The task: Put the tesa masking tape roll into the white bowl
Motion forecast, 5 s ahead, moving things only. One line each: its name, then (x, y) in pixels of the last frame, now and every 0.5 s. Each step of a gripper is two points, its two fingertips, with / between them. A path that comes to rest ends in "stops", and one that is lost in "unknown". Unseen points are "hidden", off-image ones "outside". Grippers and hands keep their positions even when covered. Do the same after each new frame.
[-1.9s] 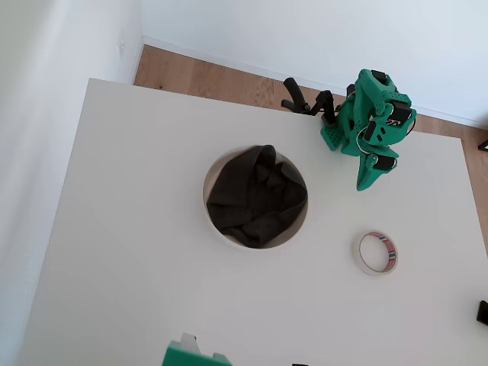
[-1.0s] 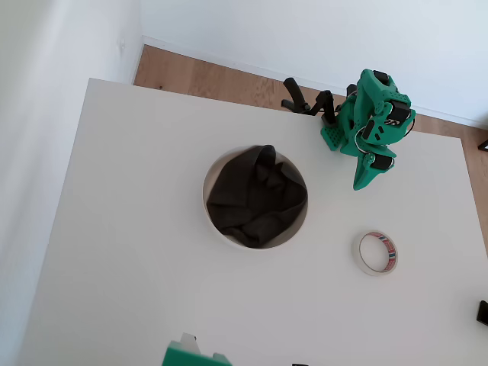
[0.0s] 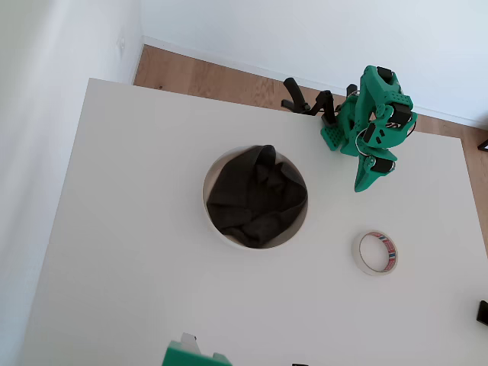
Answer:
masking tape roll: (375, 253) (375, 253) (375, 253) (375, 253) (375, 253) (375, 254) (376, 255) (376, 255) (376, 255) (379, 254) (391, 251)
gripper: (356, 193)/(356, 193) (368, 216)/(368, 217) (375, 227)/(379, 238) (375, 231)/(379, 242) (375, 231)/(378, 242) (377, 234)/(380, 244) (379, 235)/(383, 249) (380, 233)/(384, 248) (378, 233)/(382, 247) (383, 230)/(387, 242) (388, 229)/(389, 231)

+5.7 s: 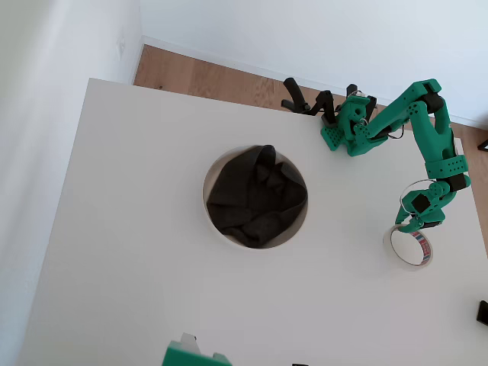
masking tape roll: (408, 247) (345, 230) (282, 212) (231, 200) (232, 211) (233, 215) stops
gripper: (397, 228)/(399, 231) (404, 213)/(406, 215) (279, 178)/(278, 178) (245, 194)/(243, 195) (249, 204)/(239, 209) (247, 204)/(247, 204) (257, 201)/(257, 201) (379, 203)/(379, 203) (413, 181)/(413, 181) (376, 190)/(376, 190) (361, 184)/(361, 184)

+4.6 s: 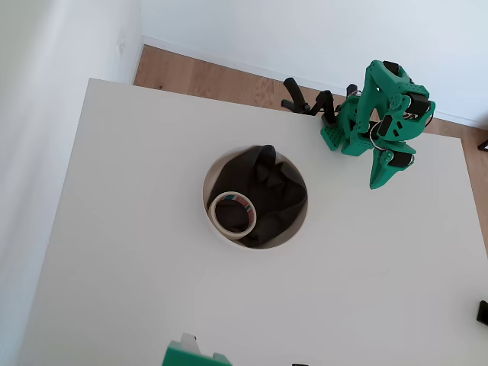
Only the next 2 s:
gripper: (371, 189)/(371, 189) (360, 184)/(360, 184) stops

